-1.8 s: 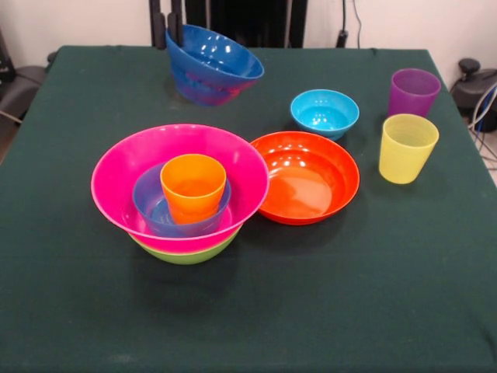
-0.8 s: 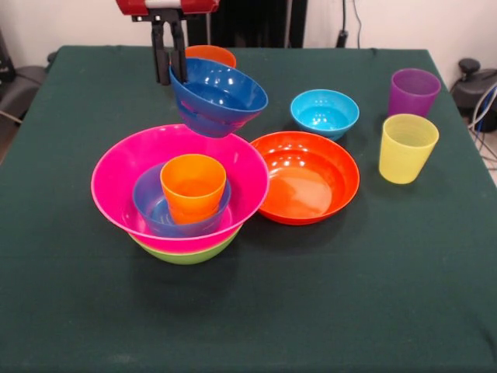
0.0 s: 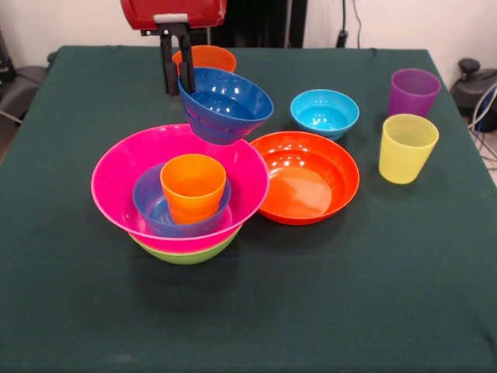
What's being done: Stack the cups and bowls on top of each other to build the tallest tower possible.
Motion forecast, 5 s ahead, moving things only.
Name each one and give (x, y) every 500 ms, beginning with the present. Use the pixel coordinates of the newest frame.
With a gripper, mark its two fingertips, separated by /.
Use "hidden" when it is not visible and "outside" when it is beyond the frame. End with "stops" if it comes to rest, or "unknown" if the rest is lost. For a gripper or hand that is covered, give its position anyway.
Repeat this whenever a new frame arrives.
dark blue bowl: (224, 105) (223, 105) (220, 114) (209, 124) (206, 128) (210, 133) (216, 136) (214, 140) stops
gripper: (185, 93)/(185, 93) (184, 93)/(184, 93) (183, 102)/(183, 102) (171, 114)/(171, 114) (168, 118)/(168, 118) (174, 124)/(174, 124) (180, 131)/(180, 131) (176, 133)/(176, 133) stops

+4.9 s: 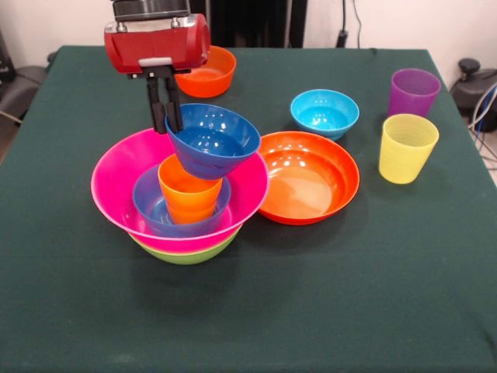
dark blue bowl: (211, 140) (211, 140) (210, 140) (210, 140) (203, 144) (193, 151) (188, 154) (188, 155) (188, 155) (185, 151) (177, 143)
gripper: (173, 131)/(173, 131) (171, 131)/(171, 131) (172, 131)/(172, 131) (172, 131)/(172, 131) (166, 132)/(166, 132) (148, 141)/(148, 141) (146, 144)/(146, 144) (148, 145)/(148, 145) (148, 144)/(148, 144) (148, 141)/(148, 141) (136, 129)/(136, 129)

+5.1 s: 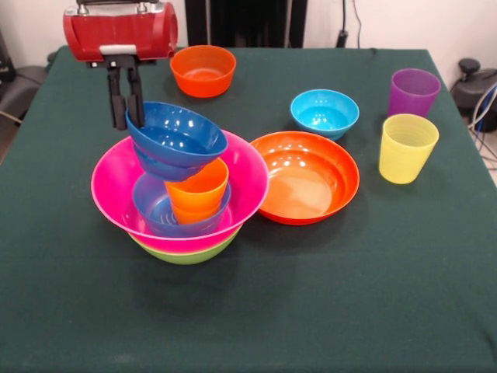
dark blue bowl: (175, 141) (176, 140) (214, 142) (225, 139) (215, 138) (211, 137) (211, 138) stops
gripper: (134, 127)/(134, 127) (136, 126)/(136, 126) (176, 129)/(176, 129) (186, 125)/(186, 125) (175, 124)/(175, 124) (171, 124)/(171, 124) stops

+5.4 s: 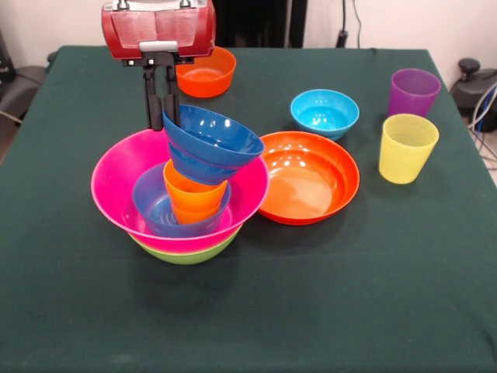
dark blue bowl: (211, 145) (211, 145) (211, 145) (211, 145) (213, 148) (221, 159) (226, 168) (226, 168) (203, 159) (157, 142) (145, 139)
orange cup: (196, 189) (196, 189) (196, 189) (196, 189) (197, 189) (203, 190) (195, 192) (195, 192) (188, 187) (175, 178) (175, 177)
gripper: (169, 128)/(169, 128) (170, 128)/(170, 128) (170, 128)/(170, 128) (169, 128)/(169, 128) (171, 131)/(171, 131) (184, 150)/(184, 150) (188, 158)/(188, 158) (187, 158)/(187, 158) (167, 146)/(167, 146) (109, 124)/(109, 124) (103, 122)/(103, 122)

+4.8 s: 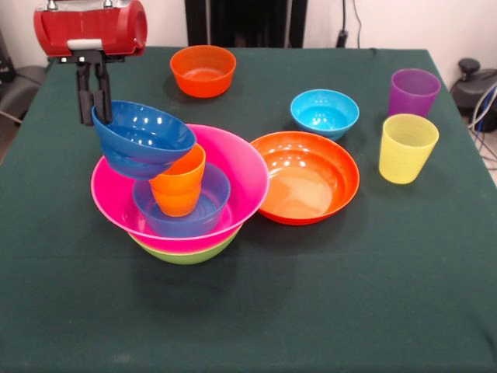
dark blue bowl: (142, 139) (151, 139) (163, 136) (170, 124) (172, 115) (178, 115) (194, 117) (201, 119) (188, 117) (175, 116) (195, 119)
gripper: (101, 123)/(101, 123) (108, 122)/(108, 122) (120, 120)/(120, 120) (132, 113)/(132, 113) (135, 99)/(135, 99) (137, 99)/(137, 99) (155, 104)/(155, 104) (167, 105)/(167, 105) (153, 104)/(153, 104) (136, 102)/(136, 102) (158, 106)/(158, 106)

